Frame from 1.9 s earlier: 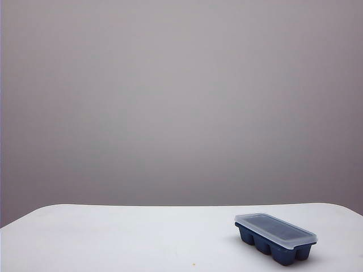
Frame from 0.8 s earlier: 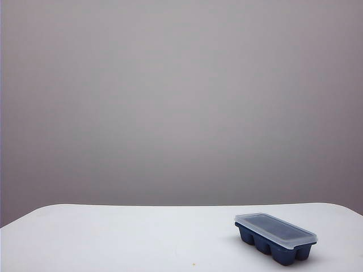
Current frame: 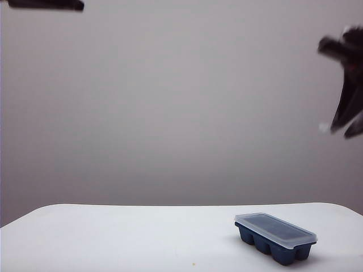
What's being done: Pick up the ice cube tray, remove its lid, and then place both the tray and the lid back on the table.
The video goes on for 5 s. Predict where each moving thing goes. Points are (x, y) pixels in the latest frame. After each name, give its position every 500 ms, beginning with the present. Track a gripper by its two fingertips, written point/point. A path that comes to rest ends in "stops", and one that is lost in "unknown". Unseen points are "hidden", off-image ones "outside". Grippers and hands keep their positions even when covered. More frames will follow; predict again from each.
dark blue ice cube tray: (275, 241) (275, 241) (275, 241) (274, 240) (263, 238) (257, 237) (257, 239) (258, 241) (256, 241) stops
translucent plastic lid: (275, 230) (275, 230) (275, 230) (275, 229) (264, 227) (259, 226) (258, 229) (259, 230) (256, 230) stops
robot's left gripper: (82, 9)/(82, 9) (85, 22)/(85, 22) (87, 27)/(87, 27) (89, 37)/(89, 37) (93, 44)/(93, 44) (93, 44)/(93, 44) (90, 45)/(96, 41) (88, 51)/(95, 45) stops
robot's right gripper: (332, 128)/(346, 134) (313, 188)/(345, 214) (291, 209)/(325, 251) (293, 218)/(316, 250) (292, 228)/(303, 242) (292, 226)/(296, 231) (255, 183)/(257, 186) (275, 210)/(288, 229) (277, 219)/(292, 240) (294, 215)/(313, 235) (288, 224)/(314, 253)

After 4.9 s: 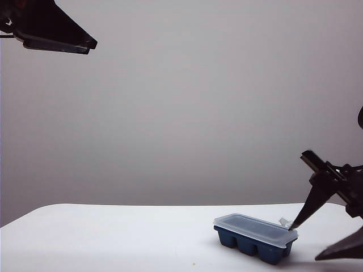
dark blue ice cube tray: (255, 241) (254, 239) (253, 238) (247, 236) (214, 145) (179, 65) (143, 47) (135, 42) (131, 38) (135, 37) (145, 35)
translucent plastic lid: (255, 230) (255, 228) (254, 227) (249, 226) (216, 134) (182, 54) (146, 32) (139, 27) (136, 24) (140, 21) (150, 20)
robot's left gripper: (88, 51)/(95, 45) (89, 52)/(95, 47) (89, 53)/(96, 48) (89, 53)/(96, 48) (89, 52)/(96, 49) (106, 43)/(98, 34) (112, 46)/(104, 37) (122, 34)/(108, 16) (123, 40)/(110, 21) (127, 40)/(118, 27) (135, 40)/(129, 32)
robot's right gripper: (291, 230)/(319, 260) (285, 228)/(310, 258) (273, 226)/(287, 243) (275, 234)/(279, 239) (237, 155)/(239, 160) (223, 66)/(223, 72) (188, 54)/(188, 61) (183, 48)/(183, 56) (182, 47)/(182, 54) (182, 45)/(182, 52) (182, 32)/(182, 58)

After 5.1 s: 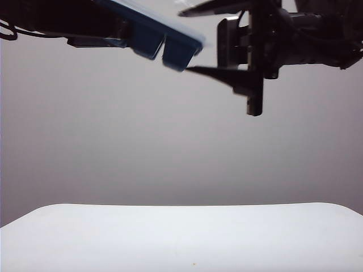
dark blue ice cube tray: (147, 35) (145, 53) (148, 47) (149, 45) (149, 44) (147, 45) (147, 45) (144, 54) (122, 63) (117, 137) (115, 187)
translucent plastic lid: (152, 19) (149, 39) (152, 33) (152, 32) (153, 31) (152, 31) (151, 31) (163, 24) (221, 45) (245, 138) (250, 211)
robot's left gripper: (137, 40)/(131, 32) (132, 58)/(130, 55) (135, 46)/(136, 47) (135, 43)/(137, 44) (135, 43)/(137, 44) (136, 43)/(137, 44) (135, 44)/(136, 45) (132, 55)/(133, 56) (118, 66)/(118, 66) (109, 144)/(106, 141) (108, 189)/(108, 195)
robot's right gripper: (184, 17)/(185, 67) (225, 35)/(226, 76) (206, 29)/(207, 60) (211, 34)/(211, 65) (206, 47)/(208, 75) (201, 48)/(202, 62) (198, 48)/(198, 54) (195, 7)/(195, 13) (267, 31)/(267, 35) (284, 129)/(285, 133) (288, 197)/(289, 201)

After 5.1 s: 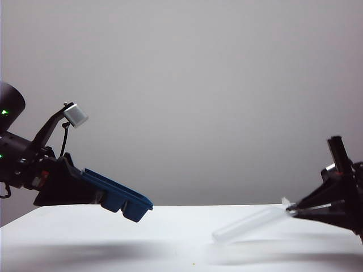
dark blue ice cube tray: (113, 196) (93, 225) (69, 251) stops
translucent plastic lid: (251, 225) (265, 232) (280, 235) (312, 236) (312, 236) (262, 230) (203, 243) stops
robot's left gripper: (105, 192)/(106, 200) (90, 217)/(93, 226) (78, 215)/(86, 226) (85, 150)/(97, 157) (87, 146)/(102, 148) (89, 143)/(104, 142) (90, 140)/(104, 138) (58, 60)/(80, 51) outside outside outside
robot's right gripper: (290, 210)/(291, 214) (299, 206)/(308, 230) (310, 202)/(322, 234) (332, 210)/(362, 244) (340, 239)/outside (266, 219)/(313, 223) (273, 211)/(317, 211) (265, 70)/(309, 84) outside outside outside

